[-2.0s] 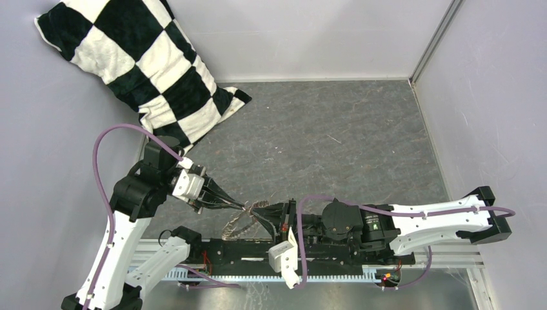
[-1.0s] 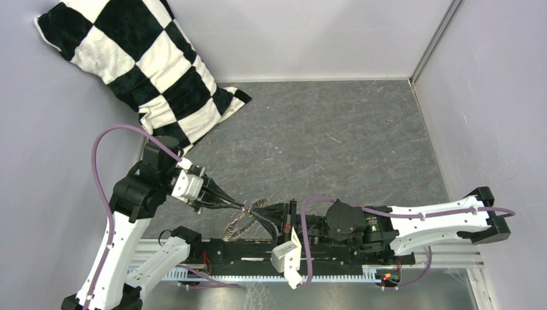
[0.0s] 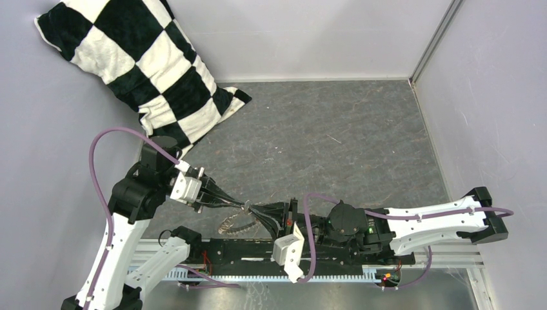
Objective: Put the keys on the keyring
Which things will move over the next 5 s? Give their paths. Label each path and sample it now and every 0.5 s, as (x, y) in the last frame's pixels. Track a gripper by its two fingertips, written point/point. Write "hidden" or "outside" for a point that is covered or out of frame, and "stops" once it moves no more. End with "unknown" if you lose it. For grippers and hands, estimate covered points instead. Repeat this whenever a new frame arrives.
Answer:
robot's right gripper: (248, 206)/(248, 206) (246, 205)/(246, 205) (248, 199)/(248, 199) (249, 189)/(249, 189) (261, 192)/(261, 192) (253, 212)/(253, 212) (257, 208)/(257, 208) (272, 188)/(272, 188) (281, 186)/(281, 186) (266, 194)/(266, 194) (258, 206)/(258, 206)

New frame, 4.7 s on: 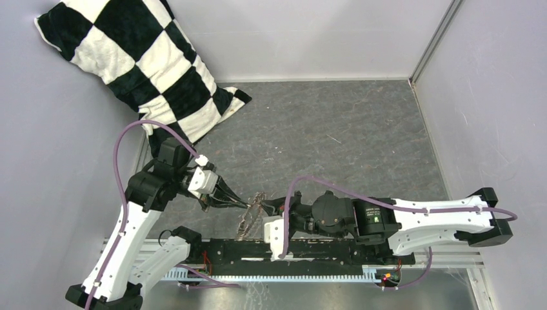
robot's right gripper: (260, 202)/(260, 202) (257, 207)/(257, 207) (256, 206)/(256, 206) (253, 206)/(253, 206) (250, 203)/(250, 203) (247, 199)/(247, 199) (252, 200)/(252, 200) (260, 204)/(260, 204) (254, 205)/(254, 205) stops

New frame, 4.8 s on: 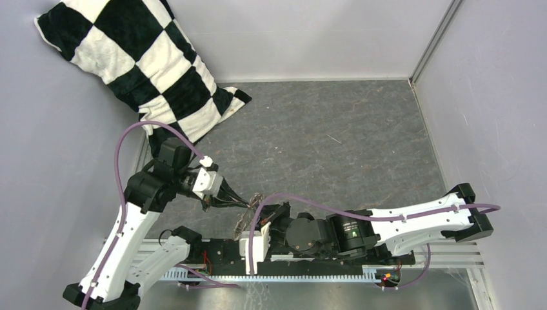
large metal keyring with small rings: (248, 216) (249, 217) (251, 219) (253, 220) hidden hidden (249, 224) (251, 222) (257, 217) (258, 218) (263, 214)
robot's left gripper: (248, 205)/(248, 205) (248, 206)/(248, 206) (249, 209)/(249, 209) (251, 212)/(251, 212) (250, 213)/(250, 213) (250, 218)/(250, 218) (250, 218)/(250, 218) (255, 208)/(255, 208) stops
robot's right gripper: (253, 206)/(253, 206) (252, 205)/(252, 205) (252, 206)/(252, 206) (251, 207)/(251, 207) (250, 206)/(250, 206) (243, 199)/(243, 198) (256, 199)/(256, 199) (285, 185)/(285, 185) (301, 178)/(301, 178) (305, 187)/(307, 185) (290, 188)/(305, 166)

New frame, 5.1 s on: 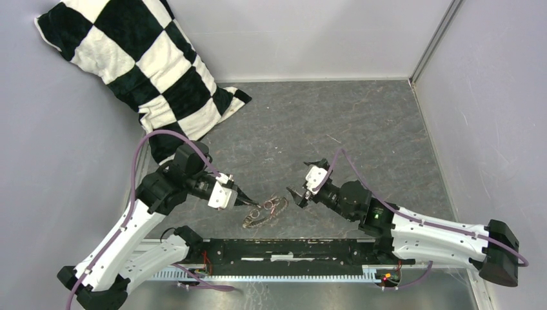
large metal keyring with small rings: (264, 213) (258, 220) (255, 225) (255, 225) (250, 231) (260, 221) (267, 213) stops
red-headed key: (271, 207) (267, 212) (265, 214) (264, 215) (262, 223) (267, 216) (270, 210) stops
robot's left gripper: (258, 206)/(258, 206) (257, 209)/(257, 209) (254, 215)/(254, 215) (253, 216)/(253, 216) (252, 216)/(252, 216) (256, 205)/(250, 218) (264, 194)/(262, 205) (262, 205)/(260, 213) (263, 205)/(263, 205) (261, 201)/(261, 201) (261, 203)/(260, 206)
robot's right gripper: (287, 188)/(302, 164) (281, 211)/(283, 180) (275, 216)/(271, 191) (270, 218)/(264, 199) (271, 217)/(270, 217) (278, 206)/(278, 205) stops

